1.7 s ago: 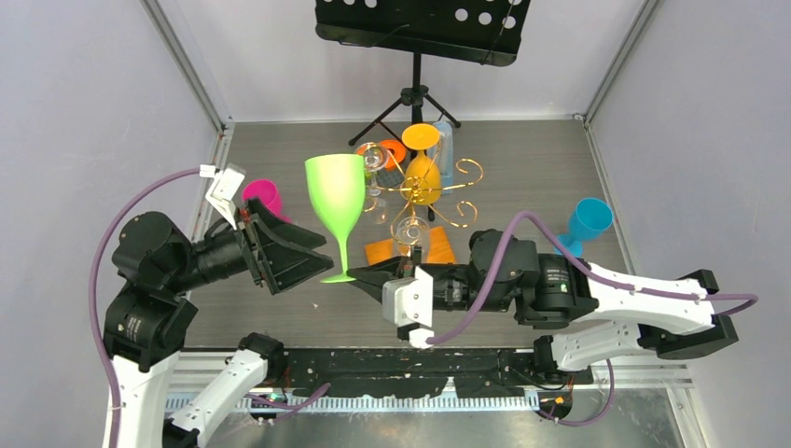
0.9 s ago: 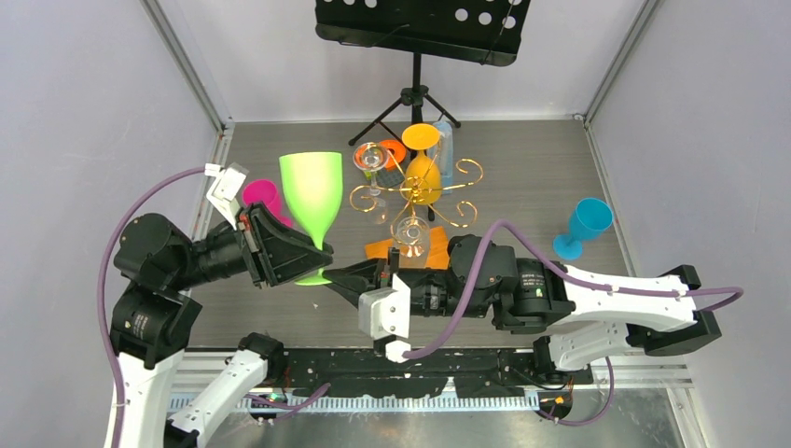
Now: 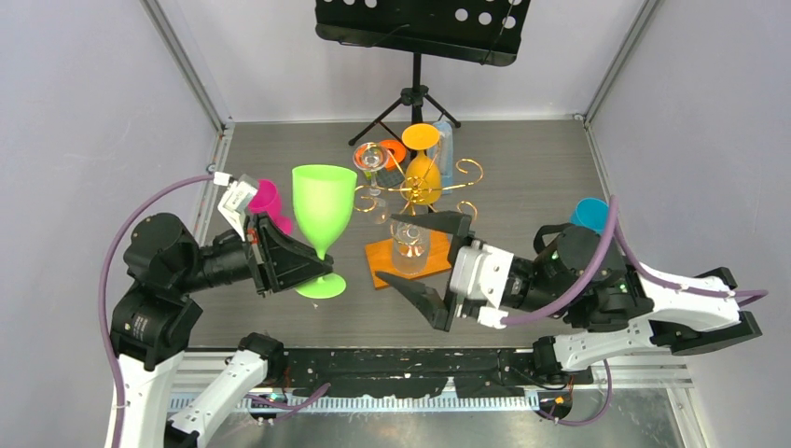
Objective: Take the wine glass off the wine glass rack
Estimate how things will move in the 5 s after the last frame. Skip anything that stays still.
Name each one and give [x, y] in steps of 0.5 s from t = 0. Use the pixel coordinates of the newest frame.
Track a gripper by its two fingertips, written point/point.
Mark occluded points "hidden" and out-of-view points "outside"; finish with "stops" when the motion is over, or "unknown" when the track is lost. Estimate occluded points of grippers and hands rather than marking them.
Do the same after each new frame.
green plastic wine glass: [323, 220] [336, 242] [341, 268] [341, 285] [341, 290] [345, 290] [405, 299] [453, 284] [501, 269] [529, 250] [537, 238]
robot's left gripper: [333, 261]/[333, 262] [336, 280]/[337, 281] [336, 307]/[336, 308] [334, 321]/[334, 322] [331, 316]/[332, 326] [323, 297]/[329, 341] [318, 289]/[329, 332] stops
robot's right gripper: [378, 269]/[392, 216] [377, 255]/[387, 204] [376, 280]/[374, 232] [360, 300]/[353, 268] [356, 299]/[355, 298] [366, 301]/[366, 300] [427, 313]/[427, 312] [484, 311]/[484, 310] [500, 282]/[500, 281] [520, 246]/[521, 246] [530, 224]/[530, 224]

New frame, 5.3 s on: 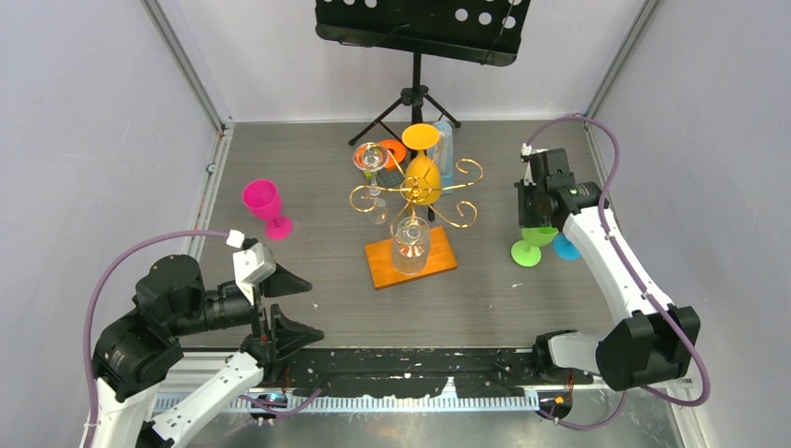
robot's left gripper: [313, 288]/[326, 331] [313, 290]/[326, 332] [312, 286]/[327, 326] [316, 264]/[336, 297] [327, 244]/[349, 271] [356, 239]/[370, 259] [373, 240]/[386, 247] [337, 217]/[363, 226] [318, 218]/[349, 227] [303, 225]/[337, 236] [289, 228]/[326, 240]
robot's right gripper: [526, 222]/[527, 222] [525, 211]/[530, 211] [524, 198]/[544, 198] [534, 186]/[560, 185] [508, 209]/[528, 201] [482, 222]/[496, 210] [462, 220]/[476, 210] [465, 215]/[483, 208] [447, 194]/[467, 186] [414, 186]/[434, 178] [403, 183]/[417, 176]

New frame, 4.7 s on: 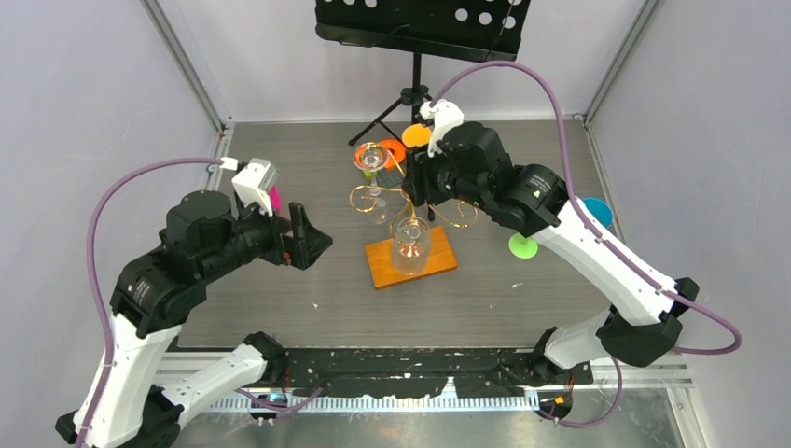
gold wire glass rack with wooden base: [413, 230] [413, 230] [413, 230] [413, 230] [409, 236] [402, 244] [390, 246] [384, 246] stops
orange plastic wine glass: [421, 167] [421, 167] [421, 167] [421, 167] [413, 169] [389, 176] [356, 195] [342, 204] [333, 204] [329, 201] [329, 198]
clear wine glass: [410, 245] [410, 245] [410, 245] [410, 245] [420, 250] [444, 245] [452, 241] [445, 236] [433, 230] [429, 227] [428, 225]
slim clear champagne flute: [374, 183] [374, 183] [374, 183] [374, 183] [370, 193] [366, 213] [357, 245] [352, 250] [343, 246] stops
robot's left gripper: [296, 226]/[332, 237] [287, 228]/[324, 241] [285, 229]/[323, 242] [284, 230]/[321, 243] [282, 232]/[319, 246] [277, 235]/[315, 249] [274, 237]/[312, 251] [272, 237]/[310, 250] stops
robot's right gripper: [405, 185]/[424, 176] [406, 181]/[417, 176] [412, 182]/[419, 179] [416, 180]/[417, 180] [416, 184]/[417, 184] [415, 190]/[416, 189] [402, 200]/[402, 199] [384, 203]/[384, 202] [377, 201]/[377, 197] [380, 194]/[382, 176] [429, 159]/[451, 136]

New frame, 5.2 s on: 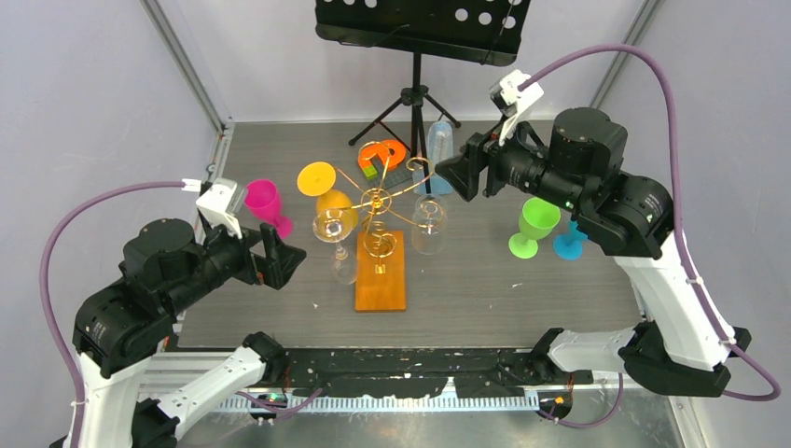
robot's left gripper: [266, 235]/[306, 249] [260, 237]/[300, 252] [257, 239]/[297, 255] [254, 240]/[295, 256] [253, 241]/[293, 257] [252, 241]/[292, 257] [254, 242]/[294, 258] [255, 242]/[295, 258] [255, 243]/[295, 258] [267, 232]/[307, 246] [291, 220]/[329, 232]
robot's right gripper: [439, 167]/[462, 148] [452, 199]/[474, 192] [436, 214]/[456, 212] [429, 204]/[446, 204] [423, 203]/[437, 204] [426, 206]/[437, 208] [428, 207]/[439, 208] [430, 199]/[442, 200] [429, 201]/[440, 202] [449, 203]/[461, 204] [450, 212]/[462, 212]

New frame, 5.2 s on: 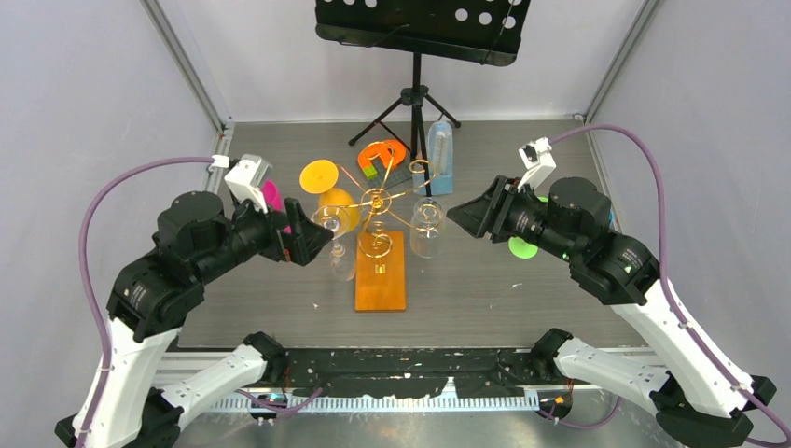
robot's left gripper: [297, 219]/[334, 230] [312, 223]/[346, 232] [320, 224]/[347, 231] stops
robot's right gripper: [451, 212]/[462, 212] [450, 211]/[462, 211] [447, 210]/[458, 210] [438, 209]/[449, 209] [435, 208]/[446, 209] [430, 205]/[439, 206] [425, 209]/[434, 210] [424, 214]/[425, 214] [423, 215]/[426, 215] [429, 212]/[436, 213] [430, 206]/[438, 209]

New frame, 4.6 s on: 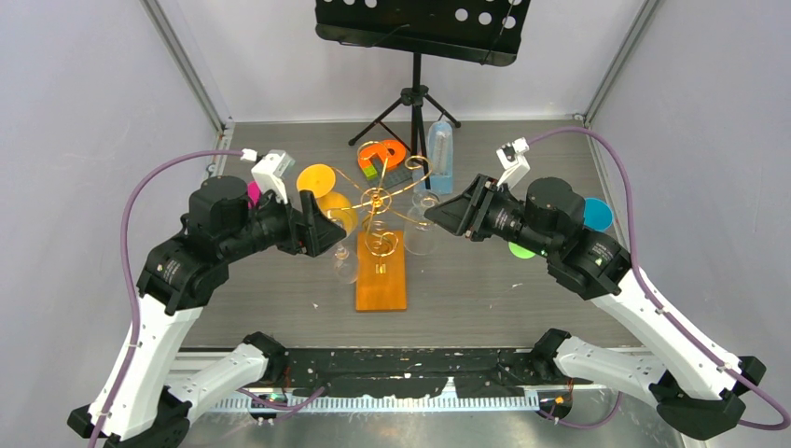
robot's right gripper: [429, 211]/[437, 212] [430, 204]/[438, 207] [428, 199]/[436, 203] [431, 202]/[432, 202] [437, 203]/[438, 204] [444, 210]/[444, 211] [434, 207]/[434, 208] [436, 213]/[437, 213] [437, 220]/[438, 220] [422, 220]/[423, 221] [415, 206]/[416, 206]

